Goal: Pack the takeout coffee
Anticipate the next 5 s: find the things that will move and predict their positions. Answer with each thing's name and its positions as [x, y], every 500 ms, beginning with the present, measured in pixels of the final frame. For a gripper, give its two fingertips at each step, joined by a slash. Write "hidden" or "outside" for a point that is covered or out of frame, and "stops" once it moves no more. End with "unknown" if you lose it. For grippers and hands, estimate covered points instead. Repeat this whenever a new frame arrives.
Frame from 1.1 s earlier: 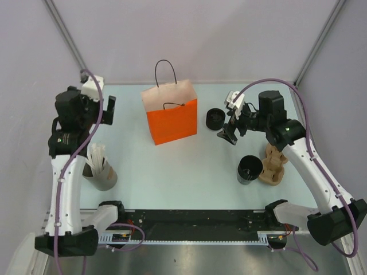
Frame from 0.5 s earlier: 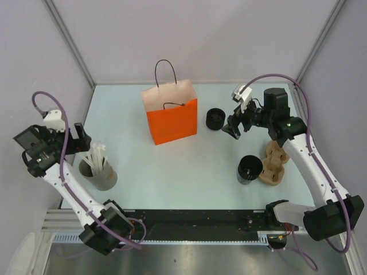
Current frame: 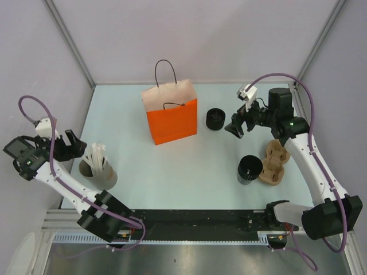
white wrapped straw: [93, 168] [93, 168] [93, 168] [93, 168] [92, 167] [91, 165] [93, 155] [114, 122] [134, 89] hidden hidden
robot's left gripper: [67, 147]/[85, 144] [70, 153]/[85, 151] [74, 155]/[84, 152] [74, 155]/[83, 153] [80, 152]/[82, 151] [81, 148]/[81, 148] [70, 128]/[71, 128] [74, 92]/[75, 92] [125, 63]/[125, 63] [172, 54]/[172, 54] [193, 64]/[193, 64]
robot's right gripper: [225, 127]/[237, 112] [225, 128]/[236, 113] [225, 129]/[236, 113] [225, 129]/[235, 113] [224, 129]/[235, 114] [224, 130]/[235, 114] [224, 130]/[235, 114] [227, 128]/[238, 112] [240, 118]/[254, 106] [242, 122]/[257, 111] [244, 125]/[258, 115]

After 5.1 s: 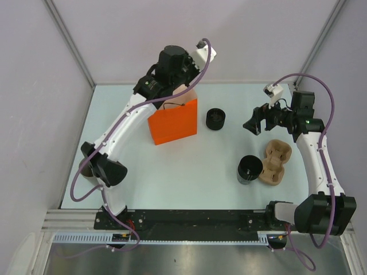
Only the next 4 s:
robot's left gripper: [194, 68]/[194, 68] [200, 85]/[200, 85] [198, 89]/[198, 90] [195, 87]/[200, 94] [190, 71]/[205, 89] [156, 49]/[177, 66] [108, 72]/[132, 80] [88, 99]/[112, 103] [75, 101]/[103, 105]
robot's right gripper: [244, 125]/[258, 115] [244, 125]/[257, 116] [243, 126]/[257, 116] [243, 126]/[257, 116] [243, 126]/[256, 116] [243, 126]/[256, 117] [244, 124]/[257, 115] [265, 105]/[288, 98] [289, 78]/[321, 72]

